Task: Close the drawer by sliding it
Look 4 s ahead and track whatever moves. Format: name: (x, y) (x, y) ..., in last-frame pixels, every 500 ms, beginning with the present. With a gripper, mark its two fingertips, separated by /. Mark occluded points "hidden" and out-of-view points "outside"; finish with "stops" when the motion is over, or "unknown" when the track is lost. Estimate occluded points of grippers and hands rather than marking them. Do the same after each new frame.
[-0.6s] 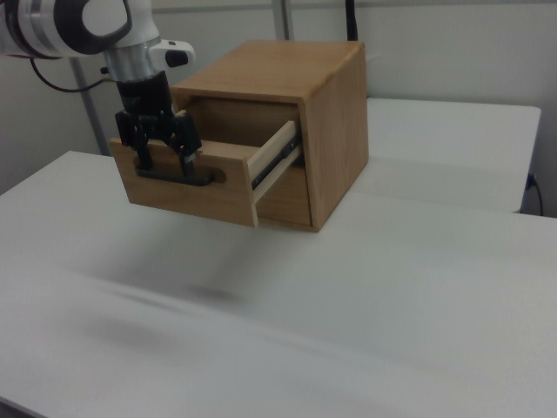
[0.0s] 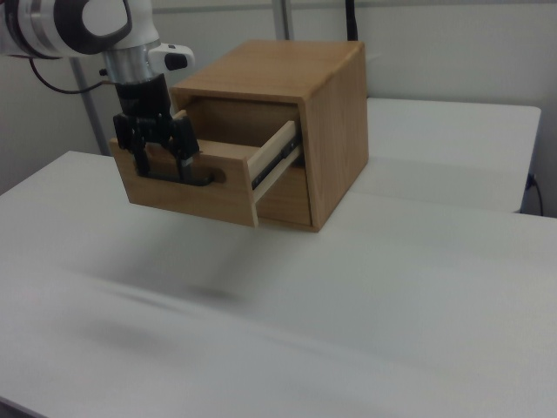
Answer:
wooden drawer with black handle: (209, 169) (209, 169) (211, 166) (220, 156) (230, 145) (238, 135) (244, 130) stops
gripper: (186, 178)/(149, 173) (181, 182)/(157, 179) (167, 187)/(167, 187) (171, 195)/(170, 195) (198, 170)/(198, 170) (224, 147)/(224, 147) (234, 137)/(234, 137) (226, 153)/(224, 152) (194, 169)/(167, 162)

